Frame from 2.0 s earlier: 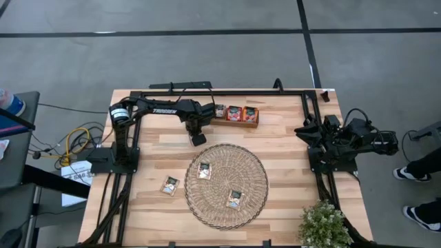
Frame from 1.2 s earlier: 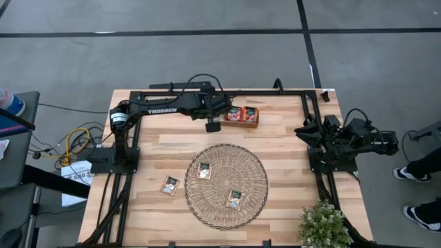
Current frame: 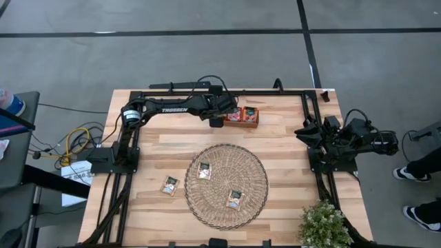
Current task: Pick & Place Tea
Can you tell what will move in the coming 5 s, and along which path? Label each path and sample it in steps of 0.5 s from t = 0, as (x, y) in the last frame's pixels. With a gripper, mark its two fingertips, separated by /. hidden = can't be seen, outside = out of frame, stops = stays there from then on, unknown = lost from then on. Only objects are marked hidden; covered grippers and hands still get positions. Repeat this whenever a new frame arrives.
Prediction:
robot's left gripper: (220, 103)/(220, 103) (218, 105)/(218, 105) (217, 104)/(217, 104) (218, 103)/(217, 105) (214, 104)/(214, 109) (210, 150)/(210, 156) (207, 156)/(207, 161) stops

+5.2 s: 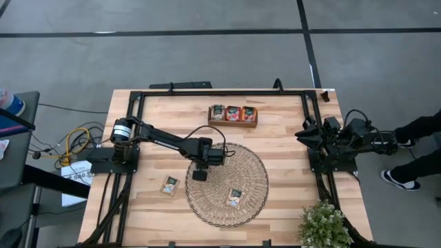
robot's left gripper: (206, 160)/(206, 161) (206, 160)/(206, 160) (207, 156)/(207, 156) (205, 148)/(205, 148) (209, 123)/(209, 123) (209, 114)/(209, 114) (210, 106)/(210, 106) (214, 106)/(214, 106) (215, 104)/(215, 104) (218, 111)/(218, 111) (216, 111)/(216, 111)

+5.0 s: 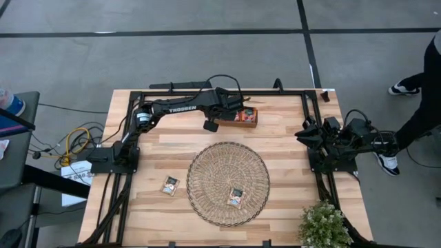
robot's left gripper: (216, 111)/(216, 111) (216, 111)/(216, 111) (215, 112)/(215, 112) (217, 108)/(217, 108) (217, 108)/(217, 108) (214, 107)/(214, 109) (202, 128)/(203, 131) (200, 150)/(201, 153) (180, 156)/(180, 159) (170, 162)/(169, 165) (172, 166)/(170, 173)
robot's right gripper: (297, 138)/(295, 135) (297, 138)/(295, 135) (297, 138)/(295, 135) (297, 139)/(295, 136) (297, 140)/(295, 136) (297, 140)/(295, 136) (297, 141)/(295, 137) (299, 145)/(296, 142) stops

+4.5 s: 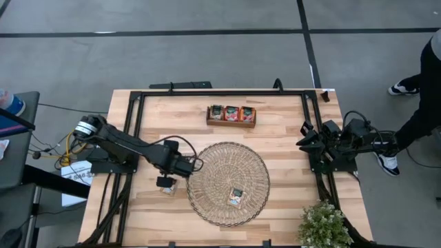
robot's left gripper: (170, 162)/(169, 165) (172, 166)/(170, 173) (174, 170)/(172, 177) (171, 172)/(169, 180) (175, 174)/(172, 181) (173, 175)/(170, 182) (172, 178)/(171, 181) (172, 176)/(172, 176) (172, 164)/(172, 164) (192, 131)/(192, 131) (206, 115)/(206, 115)

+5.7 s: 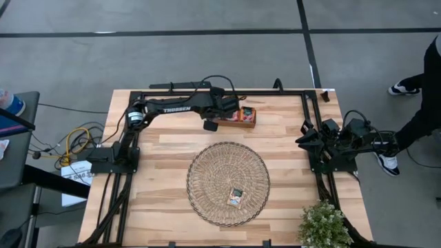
robot's left gripper: (215, 108)/(215, 108) (216, 109)/(216, 109) (215, 108)/(215, 108) (214, 108)/(214, 108) (215, 110)/(215, 110) (216, 110)/(215, 111) (216, 111)/(216, 114) (216, 111)/(216, 114) (214, 103)/(213, 111) (203, 113)/(207, 120) (181, 140)/(187, 146)
robot's right gripper: (298, 145)/(295, 142) (298, 145)/(295, 142) (298, 145)/(295, 142) (298, 145)/(295, 142) (298, 145)/(295, 142) (298, 145)/(295, 142) (298, 145)/(295, 142) (298, 145)/(295, 142) (298, 145)/(295, 142) (289, 155)/(286, 152) (271, 162)/(269, 160)

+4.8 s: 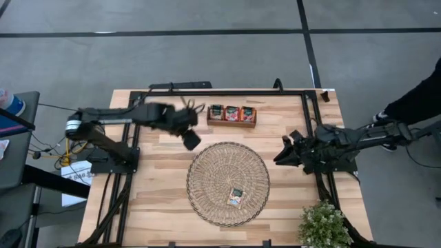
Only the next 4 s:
robot's left gripper: (189, 127)/(194, 133) (179, 151)/(184, 156) (176, 154)/(181, 160) (176, 157)/(179, 163) (171, 154)/(172, 161) (167, 154)/(168, 161) stops
robot's right gripper: (276, 164)/(274, 161) (264, 162)/(262, 160) (257, 173)/(255, 170) (244, 188)/(243, 184) (233, 187)/(233, 182) (235, 192)/(236, 185) (237, 191)/(237, 185) (237, 193)/(238, 188) (237, 193)/(238, 189)

